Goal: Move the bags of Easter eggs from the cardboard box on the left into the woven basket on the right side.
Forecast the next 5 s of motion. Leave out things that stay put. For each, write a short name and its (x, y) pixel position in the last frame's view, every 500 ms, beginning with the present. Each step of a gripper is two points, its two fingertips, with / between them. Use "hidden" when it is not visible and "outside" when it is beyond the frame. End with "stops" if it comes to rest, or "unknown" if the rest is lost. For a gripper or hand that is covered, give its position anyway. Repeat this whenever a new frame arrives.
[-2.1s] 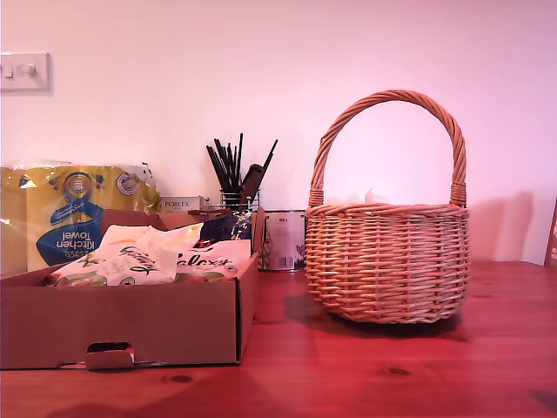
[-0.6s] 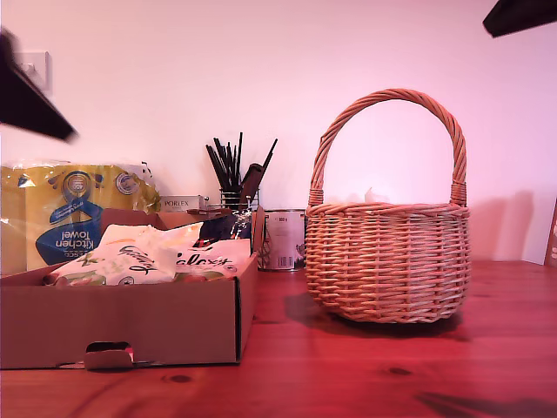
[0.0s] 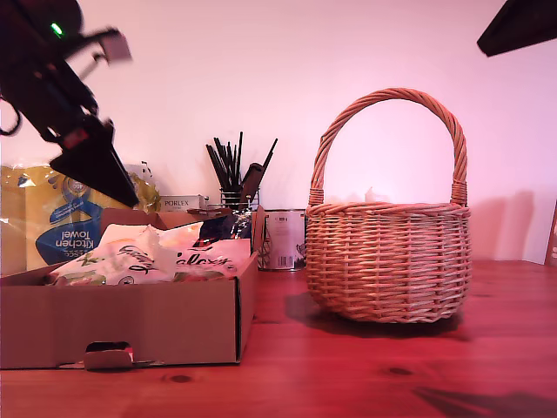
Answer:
white Galaxy egg bag: (115, 268) (115, 270) (116, 271) (110, 264) (111, 258) (113, 261) (114, 265) (113, 268) (107, 273) (180, 200) (273, 108)
left gripper: (133, 207)/(138, 201) (114, 274)/(119, 266) (108, 276)/(115, 270) (100, 270)/(107, 264) (126, 224)/(133, 219) (123, 250)/(128, 237) (119, 275)/(123, 256) (112, 287)/(116, 269) (97, 300)/(105, 290) (171, 222)/(179, 214) (268, 121)/(274, 113)
right gripper: (486, 56)/(477, 44) (482, 71)/(473, 59) (482, 71)/(473, 59) (482, 71)/(473, 59) (482, 71)/(473, 59) (482, 71)/(472, 59) (481, 71)/(472, 58) (481, 71)/(472, 58) (481, 71)/(472, 58) (485, 70)/(476, 57) (491, 69)/(481, 56)

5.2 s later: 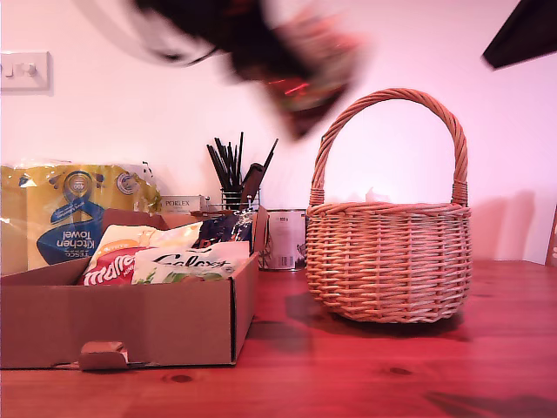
white Galaxy egg bag: (310, 71) (373, 120) (381, 170) hidden hidden hidden hidden hidden hidden hidden hidden
white Galaxy egg bag: (188, 279) (188, 279) (188, 279) (188, 279) (188, 279) (188, 279) (188, 279) (191, 279) (201, 280) (231, 281) (232, 282)
red and cream Maltesers bag: (133, 266) (133, 266) (133, 266) (133, 266) (133, 266) (133, 266) (133, 266) (137, 266) (148, 266) (172, 266) (173, 266)
blue Terry's mini eggs bag: (216, 256) (216, 256) (216, 256) (216, 256) (216, 256) (216, 256) (216, 256) (219, 256) (228, 256) (250, 256) (252, 257)
cardboard box: (124, 299) (124, 299) (124, 299) (124, 299) (124, 299) (124, 299) (124, 299) (127, 298) (139, 297) (173, 296) (172, 297)
left gripper: (306, 80)/(312, 72) (374, 132)/(381, 124) (383, 177)/(388, 169) (360, 154)/(365, 145) (315, 108)/(321, 100) (213, 130)/(219, 124) (163, 199)/(169, 191) (152, 252)/(177, 245) (146, 280)/(194, 274) (184, 284)/(222, 273) (201, 300)/(222, 291)
right gripper: (493, 69)/(483, 56) (517, 40)/(507, 27) (524, 34)/(513, 21) (524, 34)/(513, 21) (524, 34)/(513, 21) (525, 36)/(515, 22) (526, 38)/(516, 25) (525, 38)/(515, 25) (524, 36)/(514, 23) (500, 50)/(489, 37) (377, 140)/(366, 129)

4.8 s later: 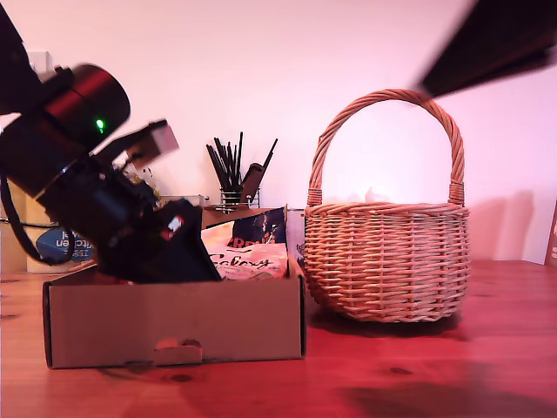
white Galaxy egg bag: (233, 281) (230, 282) (228, 284) (225, 286) (223, 287) (226, 290) (213, 269) (197, 194) (194, 194) (216, 176) (299, 121)
cardboard box: (175, 296) (168, 298) (164, 301) (161, 303) (158, 306) (159, 306) (161, 306) (154, 308) stops
left gripper: (202, 299)/(226, 289) (199, 302)/(217, 295) (196, 302)/(217, 294) (193, 300)/(219, 292) (190, 299)/(221, 290) (225, 302)/(234, 294) (209, 262)/(216, 255) (200, 190)/(208, 184) (196, 190)/(203, 183) (213, 172)/(219, 164) (286, 115)/(293, 107)
right gripper: (430, 98)/(419, 85) (297, 203)/(288, 194) (259, 250)/(255, 239) (245, 283)/(246, 267) (231, 315)/(237, 296) (237, 316)/(231, 306) (240, 318)/(233, 307) (234, 301)/(242, 277) (254, 243)/(248, 233) (310, 149)/(303, 142) (424, 94)/(418, 88)

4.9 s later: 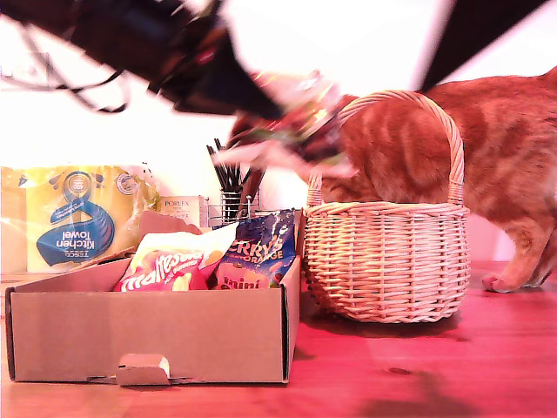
white Galaxy egg bag: (288, 127) (341, 98) (375, 143) (381, 187) (381, 223) stops
left gripper: (276, 120)/(283, 112) (327, 97)/(334, 88) (371, 127)/(377, 118) (374, 139)/(393, 127) (358, 142)/(387, 126) (312, 122)/(326, 113) (235, 110)/(241, 103) (180, 124)/(185, 117) (174, 172)/(183, 164) (181, 260)/(206, 248) (192, 291)/(213, 281)
right gripper: (424, 94)/(418, 88) outside outside outside outside (510, 31)/(502, 24) (506, 56)/(499, 49) (535, 64)/(532, 55) (555, 63)/(553, 51) stops

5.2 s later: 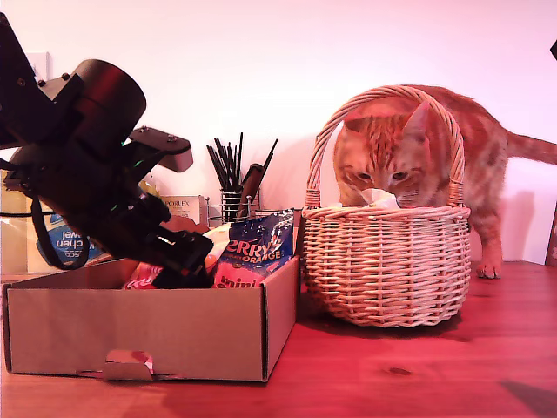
red and cream Maltesers bag: (173, 273) (170, 246) (167, 218) (232, 185) (297, 152) (343, 149) (367, 164) (375, 172) (378, 173) stops
left gripper: (198, 288)/(211, 280) (193, 239)/(204, 231) (188, 191)/(197, 183) (250, 159)/(258, 151) (313, 128)/(319, 120) (359, 122)/(366, 115) (377, 143)/(393, 136) (367, 145)/(396, 139) (352, 120)/(373, 118) (308, 132)/(317, 126) (239, 148)/(245, 142)
right gripper: (555, 61)/(550, 49) (555, 61)/(550, 49) (555, 61)/(550, 49) (555, 61)/(550, 49) (555, 61)/(550, 49) (555, 61)/(550, 49) (555, 61)/(550, 49) (555, 60)/(548, 48) (524, 62)/(515, 52) (438, 97)/(429, 88) (355, 156)/(348, 148)

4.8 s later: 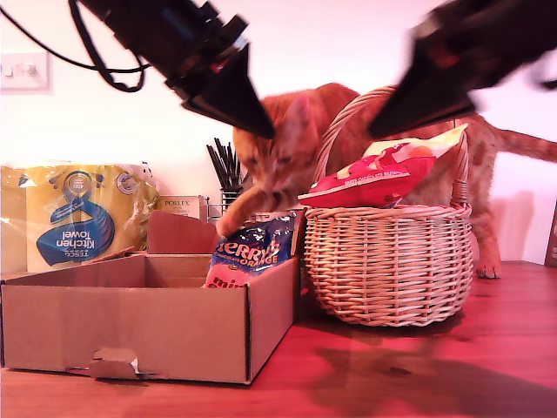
red and cream Maltesers bag: (379, 173) (383, 174) (390, 177) stops
blue Terry's mini eggs bag: (243, 269) (243, 269) (243, 269) (242, 269) (242, 269) (241, 269) (241, 273) (238, 278) (233, 238) (264, 153) (342, 50)
left gripper: (267, 138)/(274, 132) (211, 162)/(218, 156) (213, 180)/(219, 173) (197, 187)/(203, 180) (189, 230)/(195, 224) (230, 267)/(239, 260) (240, 287)/(252, 279) (234, 289)/(242, 281) (222, 245)/(229, 237) (249, 155)/(256, 147) (326, 57)/(333, 48)
right gripper: (375, 138)/(367, 130) (342, 168)/(336, 161) (373, 134)/(366, 128) (382, 60)/(375, 55) (419, 3)/(413, 0) outside outside outside outside outside outside

